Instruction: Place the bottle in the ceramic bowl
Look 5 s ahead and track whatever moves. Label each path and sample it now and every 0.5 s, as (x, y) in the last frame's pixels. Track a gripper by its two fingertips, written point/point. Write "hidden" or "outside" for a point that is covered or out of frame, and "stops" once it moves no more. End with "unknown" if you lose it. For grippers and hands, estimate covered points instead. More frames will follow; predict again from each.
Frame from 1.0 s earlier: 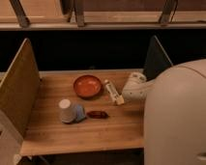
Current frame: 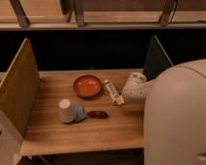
clear plastic bottle with white cap: (114, 93) (114, 93) (114, 93) (114, 93) (114, 93) (114, 93) (114, 93) (114, 93) (114, 93) (115, 88) (113, 80)
robot's right gripper: (119, 103)/(138, 94) (119, 103)/(137, 94) (119, 103)/(137, 94) (119, 98)/(138, 90) (117, 89)/(137, 86) (116, 90)/(136, 87) (111, 92)/(130, 90) (105, 97)/(123, 94) (110, 96)/(122, 95) (118, 92)/(120, 92) (120, 81)/(122, 80)

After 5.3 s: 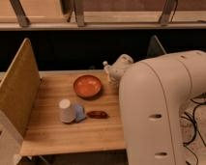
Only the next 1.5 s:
clear plastic bottle with white cap: (112, 76) (101, 77) (92, 79) (92, 78)
robot's right gripper: (113, 79)/(114, 79) (100, 80)/(101, 80) (92, 83)/(97, 80) (88, 85)/(102, 77)

